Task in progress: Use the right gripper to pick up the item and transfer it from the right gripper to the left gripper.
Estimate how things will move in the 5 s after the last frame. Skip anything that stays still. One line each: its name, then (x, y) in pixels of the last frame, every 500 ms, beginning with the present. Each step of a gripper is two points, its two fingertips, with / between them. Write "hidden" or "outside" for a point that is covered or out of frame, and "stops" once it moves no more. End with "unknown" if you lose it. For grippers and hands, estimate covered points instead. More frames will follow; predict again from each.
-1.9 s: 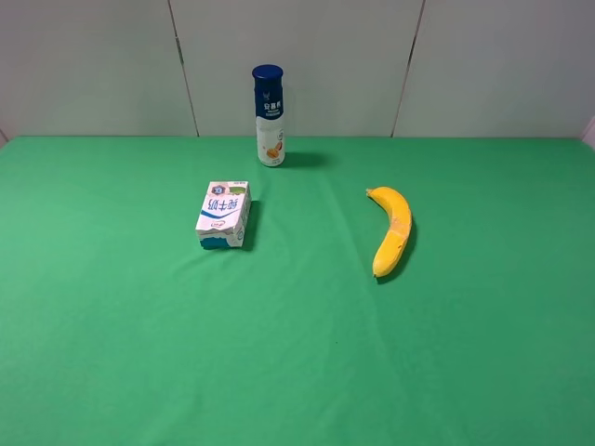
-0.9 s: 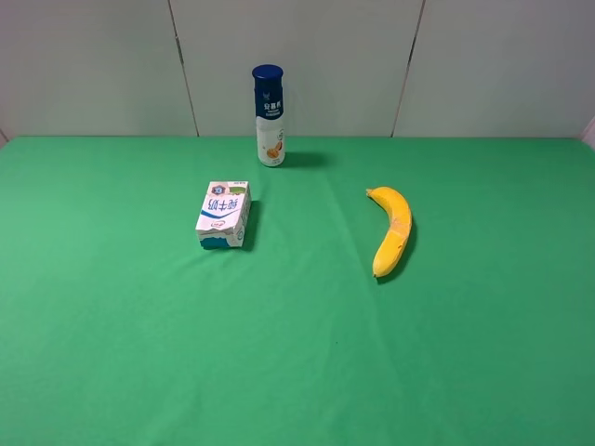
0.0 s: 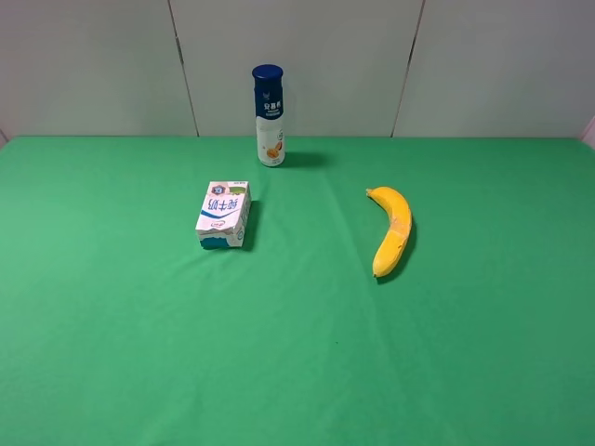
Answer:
yellow banana: (396, 229) (396, 229) (396, 229) (396, 229) (396, 229) (396, 229) (397, 229) (396, 223) (394, 213) (395, 204) (381, 200)
right gripper: outside (537, 161)/(592, 155) (437, 202)/(521, 190) (384, 233)/(459, 223) (360, 251)/(429, 240) (364, 260)/(430, 251) (373, 263)/(429, 258) (381, 258)/(426, 252) (390, 249)/(425, 242) (401, 240)/(428, 231) (397, 235)/(420, 221)

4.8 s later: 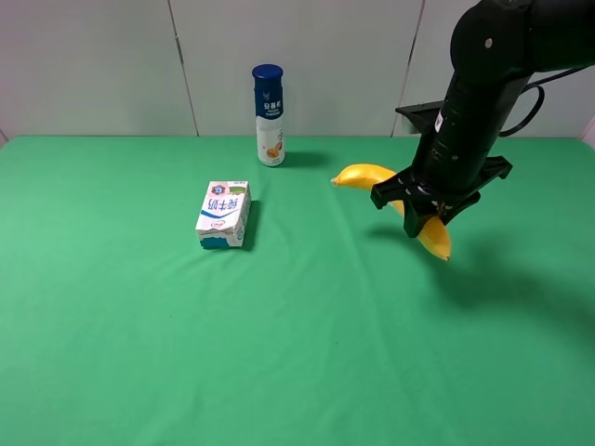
yellow banana: (401, 201) (352, 198) (325, 202) (317, 211) (309, 218) (308, 218) (306, 218) (305, 217) (306, 215) stops
left gripper: outside outside outside outside outside outside outside (216, 251)/(211, 206) (227, 244)/(222, 202) (238, 236)/(232, 199) (248, 229)/(242, 195)
right gripper: (412, 236)/(437, 223) (374, 234)/(395, 218) (355, 238)/(373, 219) (349, 246)/(368, 226) (344, 254)/(363, 231) (342, 254)/(362, 231) (341, 254)/(360, 231) (339, 253)/(359, 231) stops

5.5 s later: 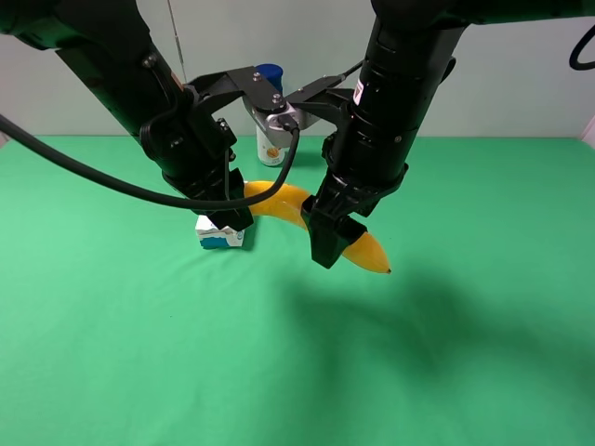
yellow banana: (306, 216) (311, 212) (311, 212) (311, 212) (311, 212) (311, 212) (311, 211) (311, 211) (310, 197) (273, 150) (190, 116)
left gripper: (246, 226)/(241, 198) (254, 223)/(248, 195) (253, 223)/(246, 195) (253, 223)/(246, 195) (253, 223)/(246, 195) (253, 223)/(246, 195) (253, 223)/(246, 195) (253, 223)/(246, 195) (251, 216)/(247, 188) (216, 177)/(219, 152) (144, 153)/(141, 133)
right gripper: (324, 266)/(363, 223) (323, 229)/(359, 194) (366, 196)/(413, 159) (430, 192)/(497, 159) (525, 243)/(593, 214) outside outside outside outside outside outside

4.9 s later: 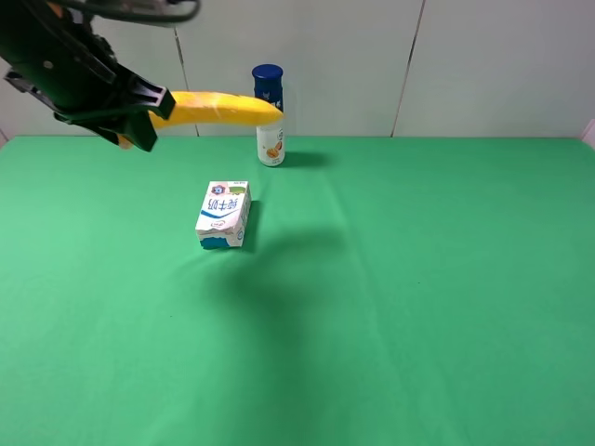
yellow banana: (199, 111) (145, 146) (130, 171) (114, 196) (110, 211) (112, 218) stops
left gripper: (151, 147)/(152, 122) (112, 187)/(89, 188) (106, 212)/(82, 217) (99, 236)/(76, 247) (107, 239)/(64, 262) (112, 228)/(48, 264) (70, 214)/(30, 250) (28, 201)/(11, 236) (3, 192)/(0, 228) outside outside

